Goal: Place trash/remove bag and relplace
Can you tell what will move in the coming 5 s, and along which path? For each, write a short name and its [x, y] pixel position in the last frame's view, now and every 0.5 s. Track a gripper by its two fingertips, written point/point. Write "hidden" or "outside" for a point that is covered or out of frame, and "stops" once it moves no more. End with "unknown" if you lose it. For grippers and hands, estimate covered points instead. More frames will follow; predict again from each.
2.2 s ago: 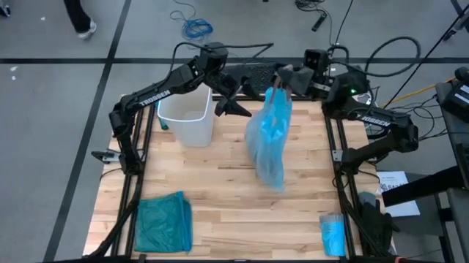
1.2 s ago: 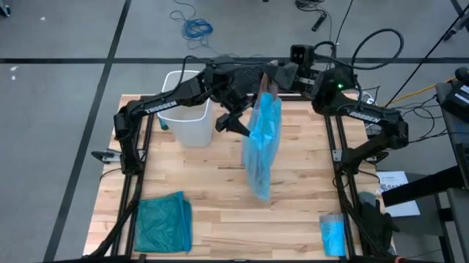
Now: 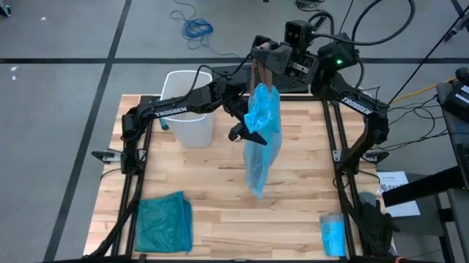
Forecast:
blue drawstring trash bag: [262, 134] [262, 134] [262, 133] [255, 133] [248, 133] [249, 132] [247, 128] [248, 117] [246, 116] [244, 116] [239, 120]
robot's left gripper: [280, 139]/[269, 149] [280, 139]/[271, 149] [279, 137]/[270, 147] [266, 123]/[257, 134] [258, 119]/[249, 130] [258, 117]/[248, 128] [255, 108]/[244, 121] [252, 90]/[247, 105] [246, 87]/[241, 101] [246, 85]/[240, 99] [236, 95]/[221, 105]
robot's right gripper: [260, 47]/[260, 47] [262, 46]/[262, 46] [260, 47]/[260, 47] [255, 58]/[255, 58] [254, 64]/[254, 64] [260, 60]/[260, 60] [267, 62]/[267, 62] [258, 65]/[258, 65] [252, 63]/[252, 63] [249, 59]/[249, 59] [248, 62]/[248, 62]

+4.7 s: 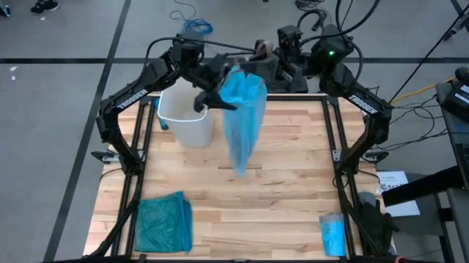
blue drawstring trash bag: [243, 115] [236, 124] [240, 111] [241, 126] [242, 142] [259, 136] [278, 124] [283, 148] [259, 140] [270, 145] [279, 149]
robot's left gripper: [243, 91]/[233, 104] [236, 91]/[223, 102] [238, 81]/[229, 93] [241, 81]/[231, 95] [231, 84]/[218, 94] [233, 66]/[226, 78] outside/[195, 18] [205, 30]/[207, 48] [209, 32]/[211, 51] [212, 34]/[214, 52] [197, 16]/[209, 30]
robot's right gripper: [248, 60]/[248, 60] [247, 65]/[247, 65] [241, 68]/[241, 68] [248, 71]/[248, 71] [245, 73]/[245, 73] [224, 90]/[224, 90] [278, 82]/[278, 82] [271, 84]/[271, 84] [273, 82]/[273, 82] [278, 76]/[278, 76] [275, 76]/[275, 76]

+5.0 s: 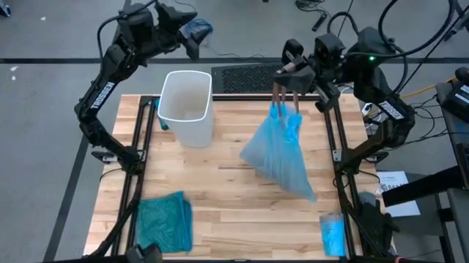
blue drawstring trash bag: [280, 150] [262, 139] [265, 139] [266, 137] [263, 132] [255, 131] [259, 134] [257, 129] [259, 131] stops
robot's left gripper: [197, 16]/[209, 30] [200, 19]/[212, 35] [203, 26]/[213, 40] [213, 45]/[214, 45] [217, 50]/[217, 50] [220, 60]/[220, 60] [220, 74]/[220, 74] [220, 75]/[220, 75] [226, 80]/[226, 80] [234, 100]/[227, 106] [247, 106]/[236, 114]
robot's right gripper: [275, 77]/[275, 77] [276, 75]/[276, 75] [275, 74]/[275, 74] [281, 68]/[281, 68] [273, 60]/[273, 60] [264, 68]/[264, 68] [254, 68]/[254, 68] [260, 62]/[260, 62] stops

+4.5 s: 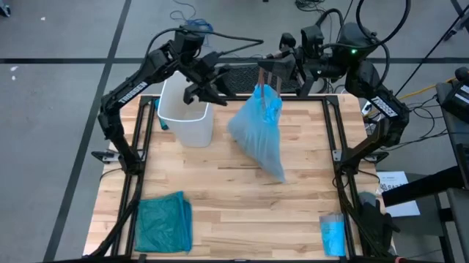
blue drawstring trash bag: [259, 131] [260, 132] [261, 133] [262, 134] [267, 140] [276, 139] [273, 134] [275, 130] [277, 131] [279, 134] [279, 136]
robot's left gripper: [235, 100]/[227, 107] [248, 105]/[236, 114] [247, 90]/[237, 100] [267, 105]/[253, 116] [276, 123]/[259, 132] [290, 124]/[278, 137] [291, 129]/[284, 138] [290, 131]/[284, 139] [288, 134]/[282, 142] [291, 143]/[285, 151] [291, 144]/[286, 152]
robot's right gripper: [259, 61]/[259, 61] [261, 59]/[261, 59] [263, 60]/[263, 60] [264, 59]/[264, 59] [265, 57]/[265, 57] [268, 46]/[268, 46] [277, 37]/[277, 37] [286, 35]/[286, 35] [295, 35]/[295, 35] [286, 38]/[286, 38] [288, 40]/[288, 40]

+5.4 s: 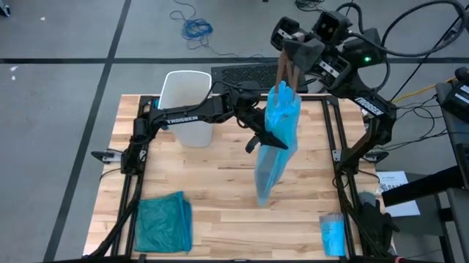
blue drawstring trash bag: [278, 137] [279, 137] [279, 137] [278, 137] [269, 134] [257, 129] [246, 125] [242, 127] [237, 127] [254, 139] [257, 152]
robot's left gripper: [290, 145]/[287, 150] [289, 148]/[288, 149] [286, 150]/[286, 150] [285, 151]/[285, 151] [274, 147]/[269, 150] [254, 129]/[246, 136] [232, 103]/[225, 112] [231, 98]/[225, 107] [235, 89]/[229, 99] [233, 94]/[228, 103] [223, 91]/[217, 101]
robot's right gripper: [287, 40]/[287, 40] [290, 42]/[290, 42] [299, 40]/[299, 40] [301, 43]/[301, 43] [286, 52]/[286, 52] [295, 52]/[295, 52] [274, 72]/[274, 72] [267, 71]/[267, 71] [246, 80]/[246, 80] [267, 70]/[267, 70] [245, 86]/[245, 86]

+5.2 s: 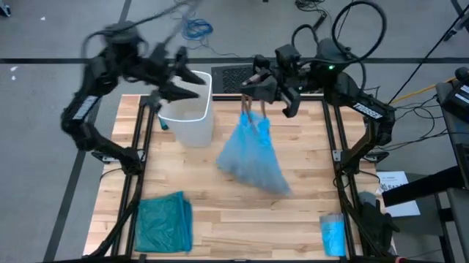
blue drawstring trash bag: [251, 155] [240, 149] [237, 158] [249, 158] [262, 145] [260, 136] [258, 137] [249, 143] [255, 142] [258, 140] [249, 140]
robot's left gripper: [204, 85]/[199, 96] [154, 61]/[154, 72] [160, 66]/[161, 76] [168, 70]/[169, 80] [171, 73]/[173, 83] [188, 81]/[189, 90] [189, 80]/[190, 90] [189, 80]/[190, 89] [189, 79]/[190, 89] [184, 67]/[186, 78] [146, 44]/[151, 55]
robot's right gripper: [240, 88]/[240, 88] [224, 104]/[224, 104] [236, 102]/[236, 102] [257, 92]/[257, 92] [251, 80]/[251, 80] [250, 78]/[250, 78] [250, 77]/[250, 77] [254, 77]/[254, 77] [252, 79]/[252, 79] stops

